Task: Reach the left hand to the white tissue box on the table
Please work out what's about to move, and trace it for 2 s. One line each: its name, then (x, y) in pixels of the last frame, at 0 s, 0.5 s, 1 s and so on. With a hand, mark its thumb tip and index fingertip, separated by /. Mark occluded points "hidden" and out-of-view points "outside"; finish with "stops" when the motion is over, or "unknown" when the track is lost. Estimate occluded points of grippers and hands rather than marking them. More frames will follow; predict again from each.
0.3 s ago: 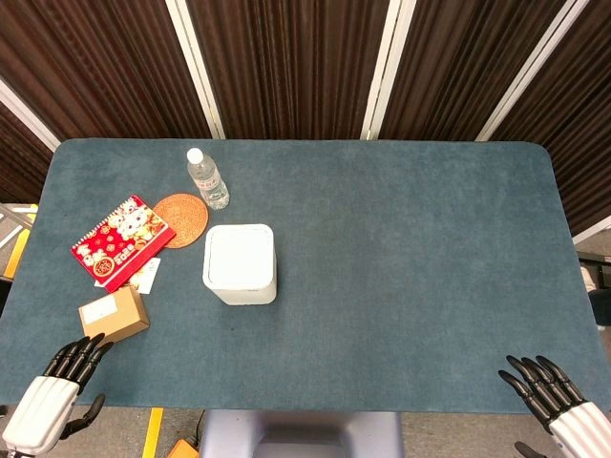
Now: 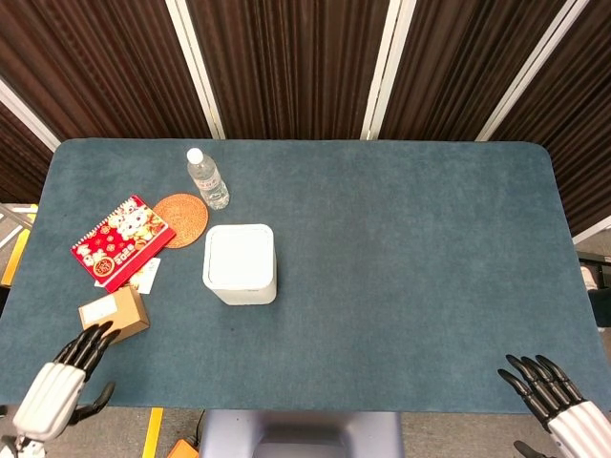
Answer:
left hand: (113, 384)/(120, 331) (176, 345)/(184, 293) (214, 322)/(223, 273) (225, 319)/(234, 269) (229, 319)/(240, 266)
right hand: (516, 443)/(498, 371) (516, 442)/(499, 370) (519, 442)/(502, 369) (522, 441)/(507, 369) (524, 441)/(510, 368)

